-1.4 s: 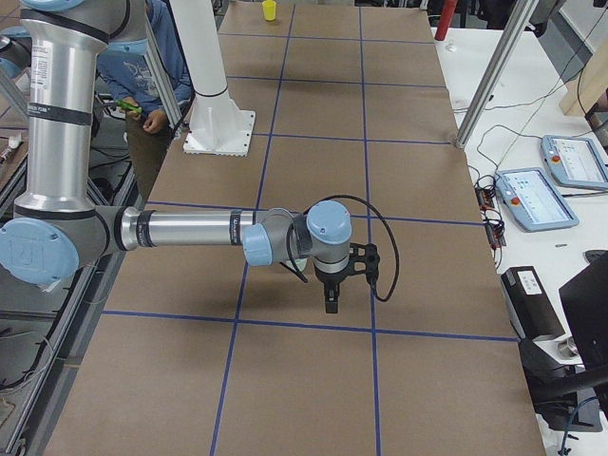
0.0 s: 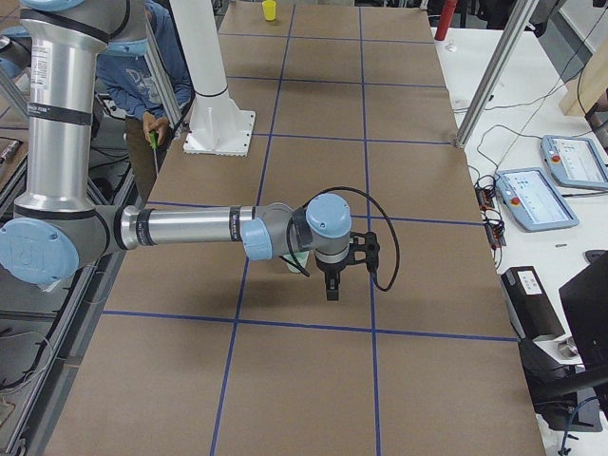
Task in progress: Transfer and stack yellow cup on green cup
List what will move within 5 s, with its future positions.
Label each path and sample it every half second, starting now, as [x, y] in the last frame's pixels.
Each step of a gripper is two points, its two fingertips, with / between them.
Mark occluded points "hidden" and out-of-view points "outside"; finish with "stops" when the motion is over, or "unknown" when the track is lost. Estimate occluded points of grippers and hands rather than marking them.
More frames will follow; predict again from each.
robot's left gripper: outside outside outside outside outside outside/[315, 3] outside/[316, 5] [295, 5]/[309, 12] [273, 11]/[288, 14] [267, 12]/[280, 13] [267, 13]/[280, 13]

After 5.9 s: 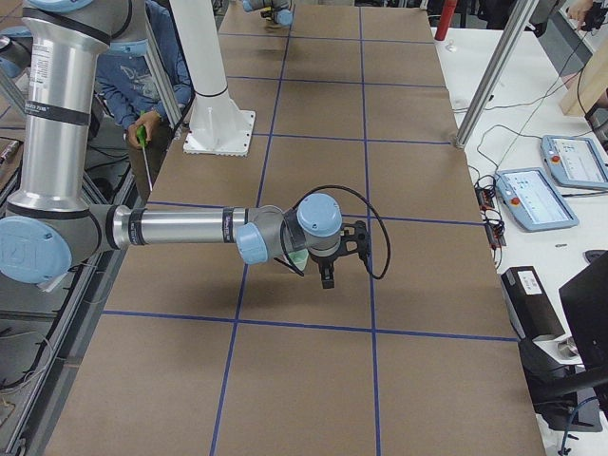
yellow cup: hidden hidden hidden hidden hidden hidden hidden [320, 10] [340, 32] [359, 54] [361, 76]
robot's left gripper: [264, 11]/[277, 10] [262, 8]/[275, 7] [262, 9]/[275, 8] [263, 10]/[273, 9] outside outside outside/[304, 0] [318, 3]/[326, 9] [351, 18]/[357, 24] [371, 49]/[373, 54] [367, 81]/[362, 87]
robot's right gripper: [325, 248]/[328, 280] [324, 246]/[328, 277] [323, 245]/[327, 276] [321, 245]/[325, 276] [316, 243]/[320, 274] [306, 244]/[313, 275] [306, 250]/[312, 281] [311, 264]/[316, 295] [318, 270]/[322, 301] [342, 248]/[346, 278] [366, 200]/[370, 228]

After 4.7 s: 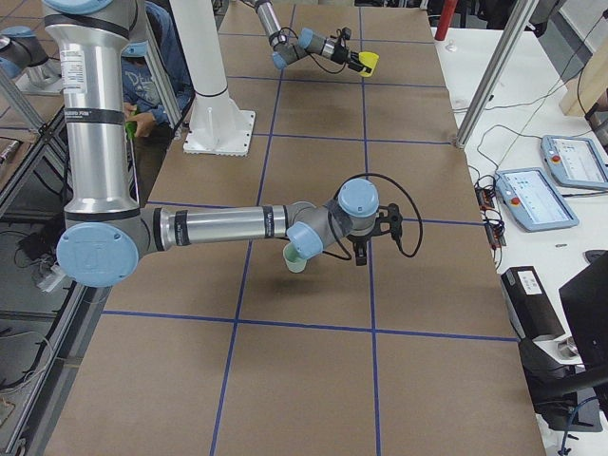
yellow cup: [368, 64] [355, 85] [341, 92] [332, 93] [325, 92] [324, 92] [322, 92] [321, 92] [320, 93] [319, 93] [321, 101]
robot's left gripper: [371, 65]/[371, 71] [362, 89]/[354, 96] [352, 99]/[339, 106] [337, 101]/[322, 105] [335, 102]/[320, 106] [335, 103]/[320, 107] [334, 104]/[319, 107] [333, 104]/[318, 107] [332, 105]/[317, 108] stops
robot's right gripper: [357, 228]/[360, 257] [367, 182]/[372, 208] [364, 144]/[370, 168] [350, 110]/[357, 134] [331, 98]/[337, 121] [323, 94]/[328, 117] [324, 95]/[328, 116] [325, 96]/[329, 116] [325, 101]/[327, 113] [324, 102]/[325, 111] [324, 107]/[325, 110]

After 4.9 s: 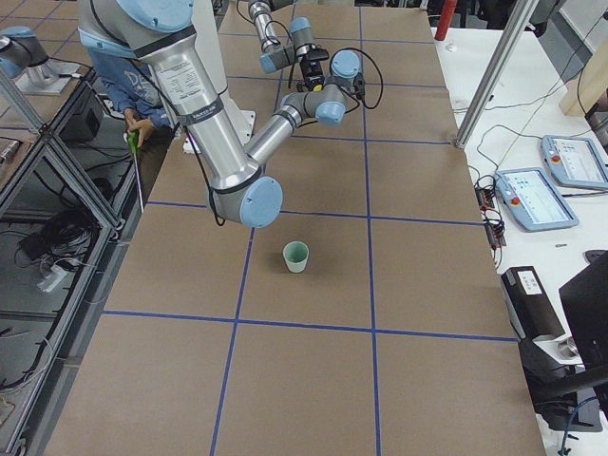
yellow cup: [318, 93] [328, 120] [338, 147] [343, 176] [320, 216] [306, 241] [304, 245] [302, 248] [300, 251] stops
robot's left gripper: [330, 107]/[314, 110] [331, 103]/[310, 106] [333, 101]/[313, 105] [338, 99]/[319, 105] [340, 101]/[322, 107] [341, 101]/[323, 108] [341, 101]/[323, 108] [341, 101]/[323, 108] [341, 101]/[323, 108] [346, 98]/[330, 105] [374, 82]/[364, 92]
robot's right gripper: [324, 105]/[325, 109] [328, 109]/[328, 111] [343, 129]/[342, 130] [335, 188]/[335, 189] [308, 233]/[307, 234] [302, 247]/[301, 248] [299, 250]/[298, 251] [296, 250]/[296, 251] [296, 253]/[295, 255] [303, 241]/[295, 261] [321, 233]/[312, 259]

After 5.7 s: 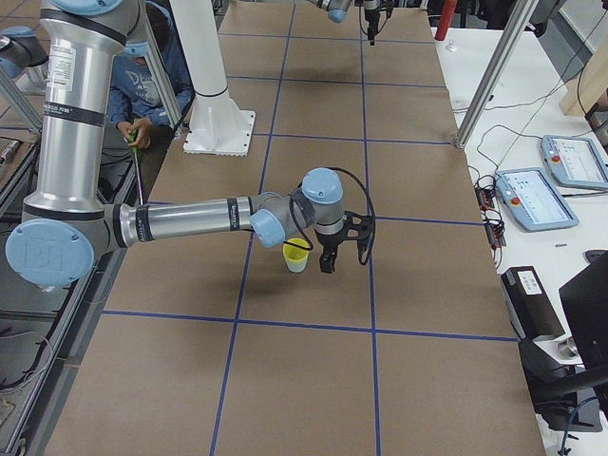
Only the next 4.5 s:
robot's left gripper: [375, 34]/[372, 45] [359, 7]/[357, 14] outside outside outside stops
robot's right gripper: [339, 241]/[331, 269] [349, 248]/[344, 277] [347, 260]/[343, 290] [337, 271]/[335, 303] [336, 273]/[333, 305] [332, 274]/[328, 306] stops

